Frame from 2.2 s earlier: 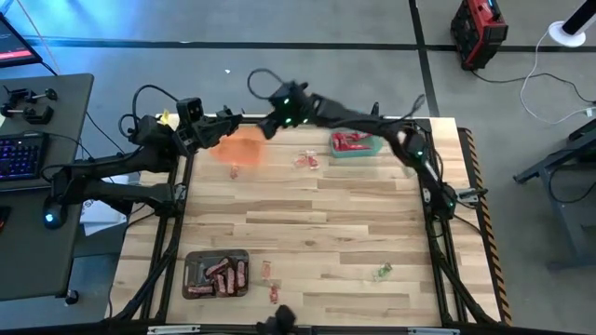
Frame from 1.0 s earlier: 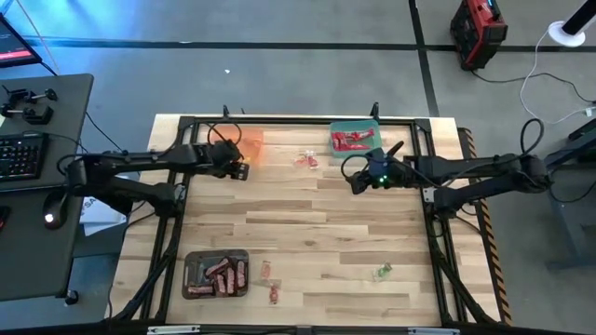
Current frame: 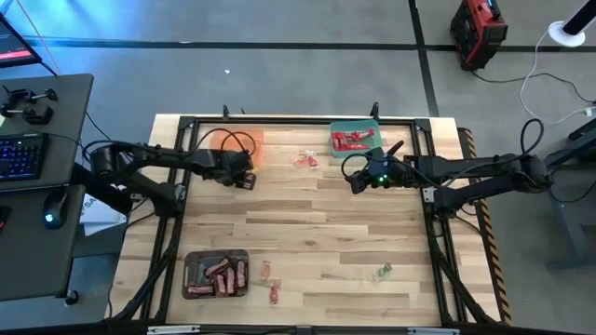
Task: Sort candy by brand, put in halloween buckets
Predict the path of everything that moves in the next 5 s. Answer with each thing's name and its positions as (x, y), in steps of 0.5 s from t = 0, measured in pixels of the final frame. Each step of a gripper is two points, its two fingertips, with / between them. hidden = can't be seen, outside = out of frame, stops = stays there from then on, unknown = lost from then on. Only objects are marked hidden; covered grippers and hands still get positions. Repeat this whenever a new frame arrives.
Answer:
robot's left gripper: (234, 181)/(241, 182) (251, 189)/(251, 189) (235, 178)/(240, 179) (231, 180)/(242, 181) (236, 179)/(243, 180) (253, 176)/(254, 176) (238, 150)/(238, 150) (238, 144)/(242, 146) (271, 187)/(272, 193) (272, 249)/(270, 258) (269, 259)/(268, 268)
robot's right gripper: (346, 178)/(357, 174) (346, 178)/(357, 174) (346, 178)/(357, 173) (346, 176)/(357, 172) (345, 177)/(357, 172) (345, 177)/(357, 172) (344, 175)/(356, 172) (344, 175)/(356, 172) (340, 189)/(350, 186) (352, 217)/(361, 211) (358, 226)/(366, 216)

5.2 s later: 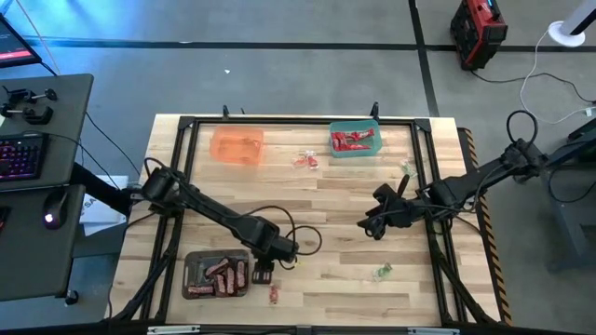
orange wrapped candy: (266, 270) (267, 269) hidden (237, 140) hidden hidden hidden (235, 147) stops
orange wrapped candy: (301, 161) (301, 161) (301, 161) (301, 161) (301, 161) (301, 161) (301, 161) (301, 161) (301, 161) (283, 152) (253, 145)
robot's left gripper: (269, 257)/(268, 267) (271, 261)/(270, 264) (276, 214)/(276, 214) (236, 129)/(236, 129) (229, 136)/(231, 138) (266, 143)/(271, 146) (293, 154)/(298, 160) (291, 154)/(297, 161) (292, 159)/(295, 163) (285, 137)/(285, 137) (237, 143)/(237, 143)
robot's right gripper: (358, 224)/(366, 215) (359, 222)/(367, 213) (360, 222)/(368, 212) (357, 211)/(367, 204) (355, 193)/(367, 192) (355, 197)/(366, 192) (355, 198)/(366, 193) (355, 194)/(366, 191) (355, 193)/(367, 190) stops

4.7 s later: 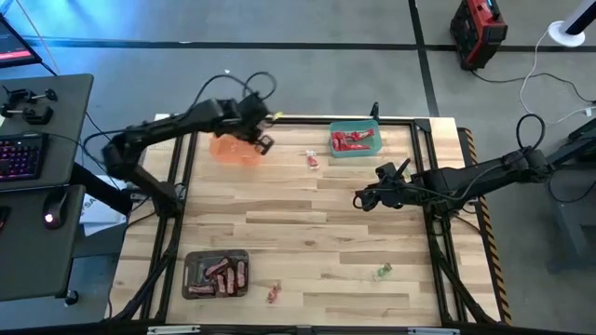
orange wrapped candy: (263, 146) (244, 143) hidden (241, 154) (241, 154) (241, 154) (241, 154) hidden hidden (241, 154) (241, 154)
red-pink wrapped candy: (274, 293) (274, 293) (274, 293) (274, 293) (274, 293) (282, 273) (290, 254) (297, 230) (299, 218) stops
robot's left gripper: (257, 133)/(257, 133) (237, 135)/(240, 137) (263, 177)/(268, 183) (274, 251)/(270, 263) (283, 277)/(275, 287) (284, 283)/(277, 290) (281, 281)/(280, 281) (283, 188)/(283, 188) (292, 197)/(292, 198) (299, 202)/(295, 213) (295, 207)/(292, 215)

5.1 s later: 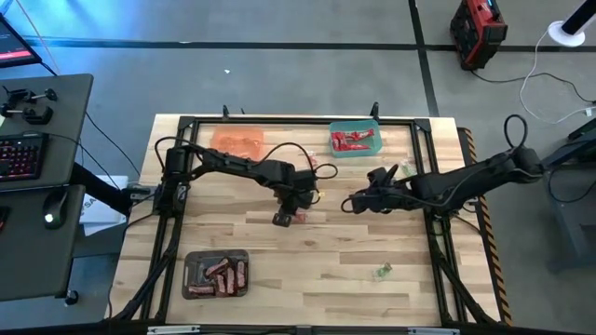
red-pink wrapped candy: (299, 217) (284, 160) (251, 146) hidden hidden hidden hidden hidden hidden hidden hidden
robot's left gripper: (295, 210)/(294, 213) (281, 163)/(281, 163) (239, 144)/(239, 144) (237, 140)/(241, 144) (258, 151)/(263, 156) (278, 162)/(283, 167) (280, 168)/(285, 173) (282, 181)/(287, 187) (282, 181)/(287, 188) (277, 165)/(277, 170) (222, 123)/(219, 132)
robot's right gripper: (350, 196)/(362, 191) (352, 194)/(364, 189) (351, 191)/(363, 187) (346, 181)/(358, 178) (376, 242)/(388, 234) (377, 265)/(391, 262) (378, 274)/(380, 258) (377, 280)/(371, 263) (366, 262)/(365, 255) (343, 233)/(343, 233) (285, 180)/(285, 180)

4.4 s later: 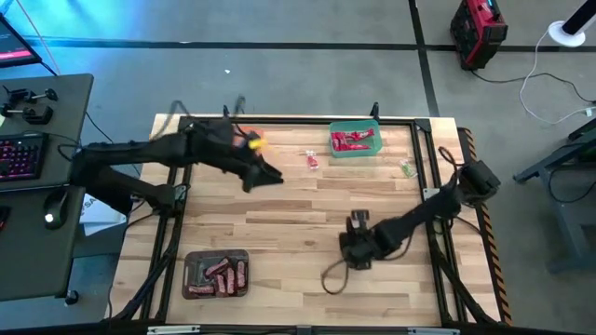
robot's left gripper: (282, 175)/(284, 181) (230, 127)/(227, 135) (222, 125)/(220, 135) (226, 127)/(224, 136) (236, 121)/(238, 128) (251, 114)/(256, 121) (292, 140)/(298, 143) (300, 165)/(306, 165) (308, 155)/(314, 157) (306, 151)/(312, 153) (312, 151)/(317, 154)
robot's right gripper: (351, 239)/(351, 239) (297, 192)/(297, 192) (251, 144)/(251, 144) (243, 137)/(244, 136) (244, 140)/(253, 133) (301, 154)/(306, 142) (347, 176)/(355, 169) (352, 177)/(361, 173) stops

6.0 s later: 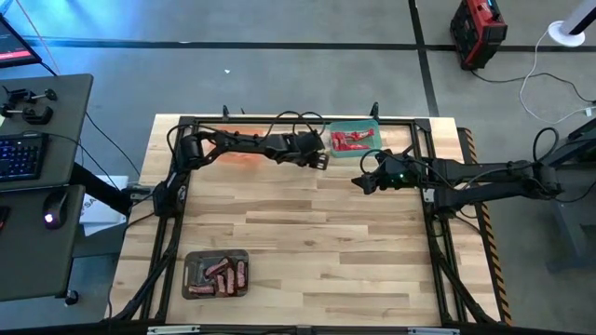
robot's left gripper: (308, 158)/(315, 160) (312, 163)/(313, 164) (284, 126)/(284, 126) (238, 141)/(238, 141) (244, 138)/(250, 138) (268, 169)/(268, 169) (241, 174)/(241, 174) stops
robot's right gripper: (352, 180)/(361, 177) (352, 180)/(361, 177) (352, 182)/(362, 178) (353, 179)/(363, 175) (353, 179)/(363, 175) (353, 179)/(363, 176) (352, 179)/(355, 178) (362, 192)/(362, 192) (379, 180)/(379, 180) (387, 162)/(387, 162) (397, 160)/(397, 160)

